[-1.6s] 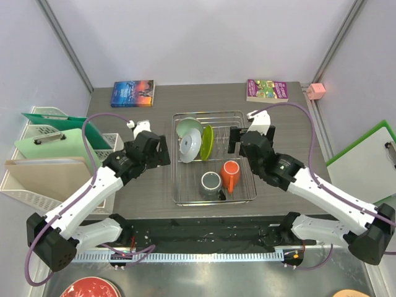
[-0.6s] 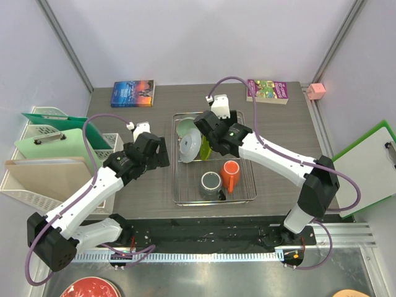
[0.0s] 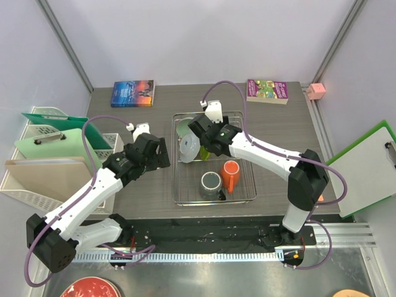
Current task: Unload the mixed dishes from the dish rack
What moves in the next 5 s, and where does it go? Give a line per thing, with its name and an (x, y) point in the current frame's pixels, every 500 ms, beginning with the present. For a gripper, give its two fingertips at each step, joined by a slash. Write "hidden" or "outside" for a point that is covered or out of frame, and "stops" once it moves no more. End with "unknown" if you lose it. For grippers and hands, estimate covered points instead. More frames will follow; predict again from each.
lime green plate: (207, 142) (208, 142) (208, 142) (210, 140) (213, 134) (204, 145) (192, 146) (190, 150) (190, 151) (178, 148) (150, 131)
robot's left gripper: (143, 163)/(166, 159) (144, 164)/(166, 160) (145, 165)/(168, 161) (148, 167)/(170, 162) (148, 166)/(170, 160) (158, 148)/(178, 143) (170, 145)/(188, 143) (172, 147)/(186, 146) (179, 148)/(179, 148) (174, 150)/(175, 150) (135, 130)/(136, 129)
robot's right gripper: (208, 136)/(223, 135) (211, 139)/(215, 139) (213, 138)/(214, 138) (216, 134)/(218, 133) (229, 122)/(231, 122) (219, 142)/(220, 142) (205, 141)/(206, 141) (203, 145)/(204, 145) (204, 146)/(205, 146) (208, 143)/(226, 144) (242, 133)/(264, 138)

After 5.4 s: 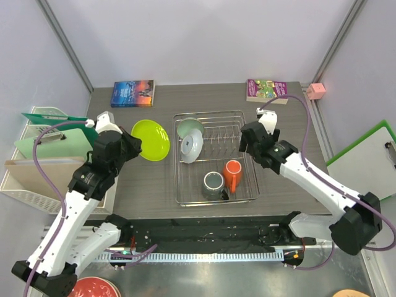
lime green plate: (150, 140) (155, 143) (157, 144) (159, 146) (161, 148) (160, 143) (159, 133) (162, 124) (162, 127) (160, 132) (160, 132)
pale blue-white plate: (192, 145) (192, 145) (204, 132) (220, 124) (228, 126) stops
pale green bowl: (190, 129) (190, 129) (207, 117) (226, 110) (235, 113) stops
wire dish rack: (215, 158) (215, 158) (221, 149) (232, 143) (238, 146) stops
dark grey mug: (213, 186) (213, 186) (217, 173) (222, 164) (224, 167) stops
orange mug: (233, 174) (233, 174) (237, 166) (244, 162) (246, 167) stops
robot's left gripper: (139, 140)/(139, 140) (143, 144)/(144, 143) (145, 143)/(146, 142) (147, 145)/(148, 145) (150, 148)/(151, 148) (149, 144)/(150, 143) (149, 133)/(150, 132) (152, 122)/(153, 121) (149, 136)/(153, 133) (140, 147)/(153, 139) (145, 137)/(157, 128)
robot's right gripper: (247, 143)/(266, 147) (250, 146)/(254, 147) (259, 144)/(259, 144) (274, 146)/(275, 146) (278, 155)/(279, 155) (268, 149)/(286, 161) (267, 127)/(285, 139) (262, 138)/(279, 149) (259, 139)/(276, 149) (259, 140)/(276, 150) (250, 133)/(263, 142)

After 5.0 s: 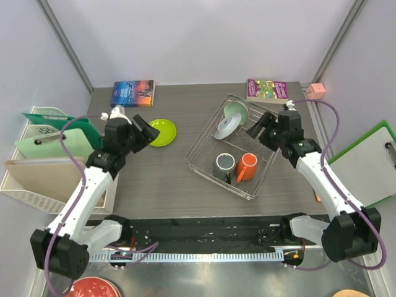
pale blue-white plate: (228, 126) (228, 126) (228, 126) (228, 125) (228, 123) (231, 119) (234, 121) (214, 145) (200, 166) (193, 173) (192, 172)
robot's left gripper: (146, 139)/(158, 131) (145, 154)/(157, 147) (145, 158)/(157, 151) (145, 158)/(157, 151) (145, 158)/(157, 151) (144, 158)/(156, 151) (145, 160)/(157, 152) (145, 153)/(158, 147) (161, 155)/(175, 154) (168, 161)/(182, 160) (183, 164)/(183, 164)
robot's right gripper: (248, 132)/(260, 140) (230, 122)/(239, 130) (227, 122)/(233, 128) (228, 122)/(229, 123) (227, 122)/(228, 123) (228, 111)/(230, 112) (227, 120)/(229, 119) (215, 155)/(217, 154) (202, 178)/(202, 177) (196, 182)/(196, 180) (195, 182)/(195, 180)

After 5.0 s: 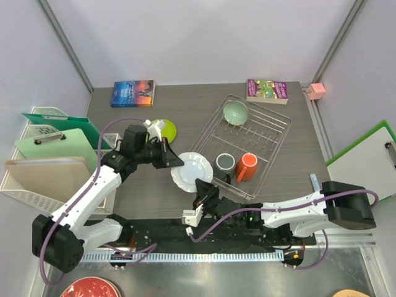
pale blue-white plate: (192, 172) (192, 174) (183, 152) (176, 143) (170, 136) (164, 128) (165, 130) stops
robot's left gripper: (183, 164)/(183, 164) (184, 163)/(184, 163) (175, 147)/(176, 147) (151, 129)/(151, 128) (150, 122)/(151, 122) (152, 126)/(153, 125) (149, 134)/(153, 129) (141, 127)/(148, 121) (160, 116)/(171, 110) (156, 137)/(169, 132) (151, 145)/(164, 140)
robot's right gripper: (195, 182)/(195, 180) (194, 186)/(196, 172) (192, 180)/(211, 159) (214, 171)/(234, 158) (225, 174)/(243, 165) (223, 176)/(242, 166) (221, 177)/(240, 167) (223, 175)/(243, 166) (244, 142)/(270, 144) (241, 99)/(265, 104) (237, 114)/(257, 109)

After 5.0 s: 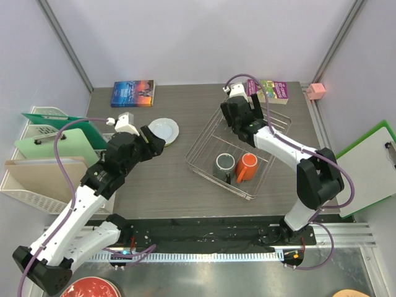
pale green bowl: hidden (235, 113) (235, 113) (235, 113) (236, 110) (238, 105) (214, 95) (193, 133) (188, 149) stops
robot's left gripper: (151, 145)/(164, 140) (149, 148)/(163, 145) (149, 150)/(163, 147) (152, 152)/(165, 149) (157, 159)/(168, 154) (157, 160)/(168, 155) (155, 158)/(168, 152) (152, 140)/(171, 133) (165, 142)/(177, 138) (171, 151)/(180, 148) (175, 152)/(176, 151)
robot's right gripper: (237, 114)/(257, 109) (238, 109)/(255, 103) (240, 112)/(247, 109) (245, 109)/(247, 108) (249, 110)/(250, 110) (247, 103)/(249, 103) (234, 76)/(236, 76) (207, 136)/(208, 136) (201, 147)/(202, 147) stops

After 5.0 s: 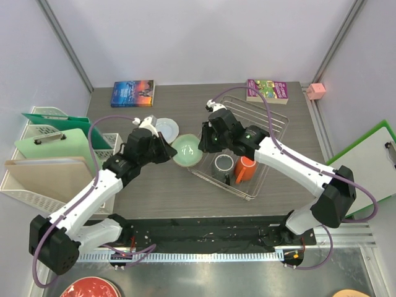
pale green bowl: (187, 150) (177, 131) (162, 124) stops
robot's left gripper: (175, 152)/(176, 151) (168, 138)/(169, 137) (149, 127)/(149, 127) (149, 131)/(149, 131) (150, 132)/(152, 130) (140, 120)/(148, 112) (170, 124)/(186, 119) (189, 152)/(213, 151) (184, 160)/(207, 157) (179, 170)/(201, 165) (176, 174)/(196, 167)
robot's right gripper: (198, 148)/(202, 147) (193, 142)/(211, 139) (212, 145)/(231, 142) (215, 149)/(233, 147) (215, 151)/(233, 149) (220, 150)/(241, 149) (240, 152)/(262, 157) (246, 155)/(270, 162) (243, 164)/(260, 172) (240, 172)/(250, 177) (236, 170)/(244, 175)

